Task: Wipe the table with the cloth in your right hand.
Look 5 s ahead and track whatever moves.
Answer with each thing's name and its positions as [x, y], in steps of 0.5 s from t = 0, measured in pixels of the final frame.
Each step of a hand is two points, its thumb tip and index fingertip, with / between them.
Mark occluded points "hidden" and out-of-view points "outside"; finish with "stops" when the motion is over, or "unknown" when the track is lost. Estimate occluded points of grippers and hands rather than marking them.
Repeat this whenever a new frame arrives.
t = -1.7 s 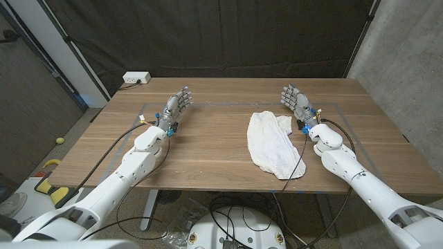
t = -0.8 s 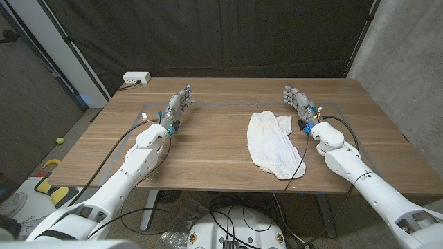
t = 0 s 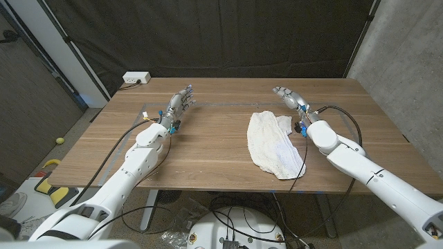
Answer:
white cloth: [274, 145] [274, 145] [274, 145] [274, 145] [274, 145] [274, 145] [274, 145] [274, 145] [274, 145] [269, 140] [260, 127]
right robot hand: [274, 91]/[277, 87] [267, 98]/[272, 89] [260, 106]/[267, 91] [256, 114]/[264, 96] [255, 124]/[263, 104] [257, 131]/[264, 112] [259, 134]/[264, 118] [262, 134]/[265, 121] [265, 129]/[265, 121] [263, 122]/[263, 114] [259, 107]/[260, 99]

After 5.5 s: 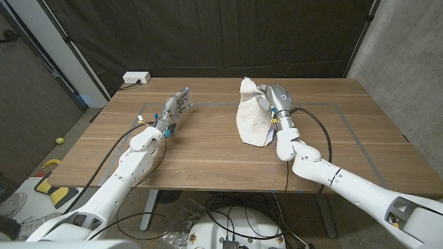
white cloth: [255, 116] [250, 111] [248, 113] [246, 116] [246, 119] [247, 119] [250, 119] [258, 116] [260, 116] [250, 120] [237, 125]
right robot hand: [255, 95]/[258, 87] [250, 91]/[251, 84] [246, 94]/[248, 87] [244, 98]/[245, 92] [244, 105]/[244, 99] [246, 108]/[246, 101] [251, 107]/[250, 100] [263, 105]/[263, 99] [265, 105]/[265, 99] [252, 108]/[251, 101] [235, 112]/[235, 104]

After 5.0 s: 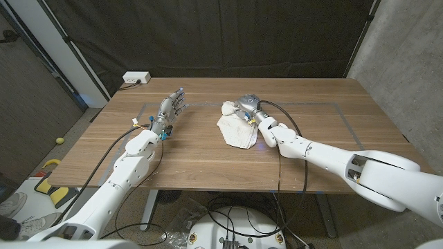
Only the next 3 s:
white cloth: [237, 125] [248, 121] [261, 117] [267, 113] [278, 105] [287, 109] [296, 114]
right robot hand: [235, 112]/[235, 104] [252, 108]/[251, 101] [268, 103]/[268, 96] [274, 95]/[274, 87] [281, 86]/[282, 77] [290, 89]/[291, 80] [299, 92]/[301, 84]

